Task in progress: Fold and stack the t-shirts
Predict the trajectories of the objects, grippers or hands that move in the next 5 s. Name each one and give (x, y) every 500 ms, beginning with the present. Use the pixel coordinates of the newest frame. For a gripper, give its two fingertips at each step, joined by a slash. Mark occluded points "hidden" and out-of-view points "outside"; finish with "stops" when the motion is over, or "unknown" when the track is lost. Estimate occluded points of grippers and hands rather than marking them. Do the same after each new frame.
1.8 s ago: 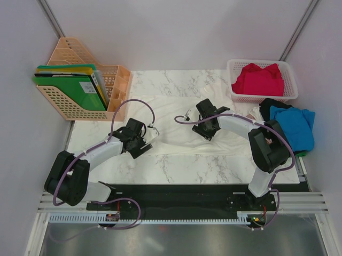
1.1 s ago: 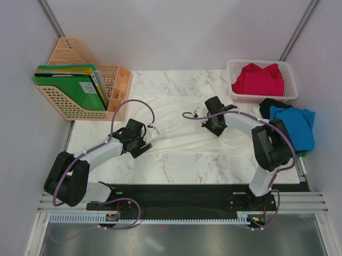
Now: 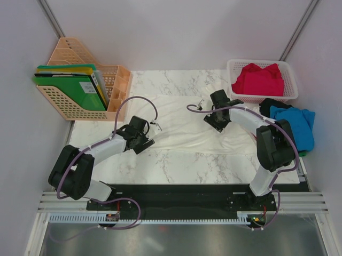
robot's left gripper: (133, 135)/(140, 147) (132, 135)/(139, 147) (129, 137)/(137, 148) (123, 142)/(132, 154) (122, 143)/(131, 154) stops
robot's right gripper: (218, 130)/(223, 123) (219, 118)/(229, 108) (230, 122)/(241, 114) (235, 133)/(246, 128) (236, 134)/(241, 131) (240, 143)/(240, 143) (252, 140)/(252, 140) (244, 146)/(252, 142) (239, 142)/(246, 139) (239, 141)/(239, 141) (247, 140)/(247, 140)

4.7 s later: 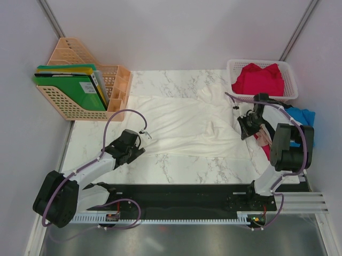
robot's right gripper: (243, 138)/(243, 138) (249, 144)/(249, 144) (251, 154)/(251, 154) (253, 155)/(253, 155) (251, 151)/(257, 147) (254, 132)/(258, 129) (237, 130)/(241, 129) (229, 131)/(235, 128) (232, 131)/(232, 131) (238, 122)/(238, 122) (240, 124)/(246, 121)

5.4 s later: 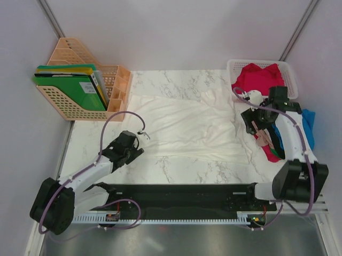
robot's left gripper: (119, 142)/(128, 153) (118, 124)/(130, 137) (120, 120)/(130, 131) (127, 132)/(134, 144) (125, 134)/(131, 143) (127, 136)/(127, 136) (122, 134)/(122, 134) (114, 125)/(122, 136) (113, 128)/(122, 140) (114, 138)/(123, 151) (114, 137)/(123, 151)
robot's right gripper: (247, 131)/(259, 124) (239, 142)/(252, 135) (239, 143)/(251, 136) (239, 144)/(251, 137) (239, 145)/(251, 139) (238, 147)/(251, 140) (238, 148)/(251, 141) (239, 148)/(251, 141) (237, 159)/(248, 147) (232, 165)/(239, 154) (245, 163)/(246, 162)

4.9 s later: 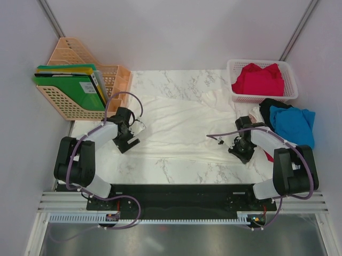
white t-shirt: (192, 129) (192, 130) (192, 130) (192, 131) (192, 131) (192, 131) (192, 138) stops
robot's left gripper: (114, 137)/(123, 151) (113, 137)/(123, 151) (105, 140)/(117, 155) (113, 137)/(127, 149) (121, 134)/(135, 144) (121, 139)/(134, 149) (115, 148)/(128, 160) (111, 149)/(123, 162) (116, 115)/(130, 128) (127, 122)/(139, 132) (129, 119)/(141, 129)
robot's right gripper: (244, 162)/(244, 162) (252, 168)/(257, 157) (255, 166)/(262, 149) (239, 149)/(251, 136) (222, 142)/(235, 134) (222, 146)/(235, 138) (229, 157)/(241, 147) (237, 157)/(248, 144) (230, 123)/(244, 111) (214, 107)/(227, 99) (210, 103)/(222, 96)

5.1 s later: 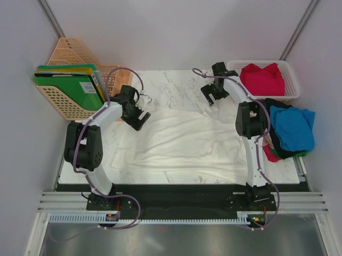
white t-shirt: (192, 140) (192, 140) (192, 140) (192, 140) (192, 139) (193, 138) (193, 138) (192, 141) (190, 147) stops
robot's left gripper: (128, 119)/(140, 129) (126, 124)/(138, 134) (127, 125)/(139, 135) (127, 128)/(139, 138) (127, 128)/(138, 139) (127, 127)/(138, 138) (127, 127)/(139, 138) (128, 128)/(139, 139) (126, 129)/(137, 141) (129, 130)/(139, 143) (128, 131)/(139, 144)
robot's right gripper: (212, 105)/(224, 98) (213, 106)/(225, 99) (213, 103)/(226, 98) (216, 106)/(229, 100) (217, 101)/(231, 95) (226, 102)/(226, 102) (224, 106)/(224, 106) (226, 102)/(226, 102) (233, 141)/(243, 131) (237, 139)/(238, 138) (222, 136)/(229, 130)

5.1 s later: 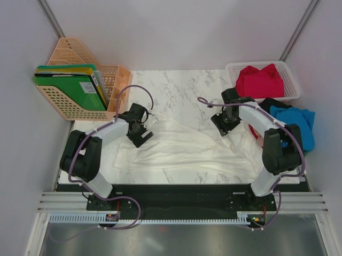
robot's left gripper: (129, 131)/(139, 144) (129, 131)/(139, 144) (127, 132)/(138, 144) (127, 132)/(138, 145) (128, 115)/(140, 128) (136, 122)/(146, 135) (123, 111)/(136, 124) (108, 111)/(123, 122) stops
robot's right gripper: (222, 135)/(229, 130) (224, 136)/(230, 132) (234, 137)/(234, 137) (243, 149)/(254, 138) (239, 147)/(251, 137) (229, 142)/(239, 134) (223, 132)/(233, 125) (239, 133)/(249, 127) (241, 148)/(248, 144) (234, 158)/(241, 153) (236, 147)/(236, 147)

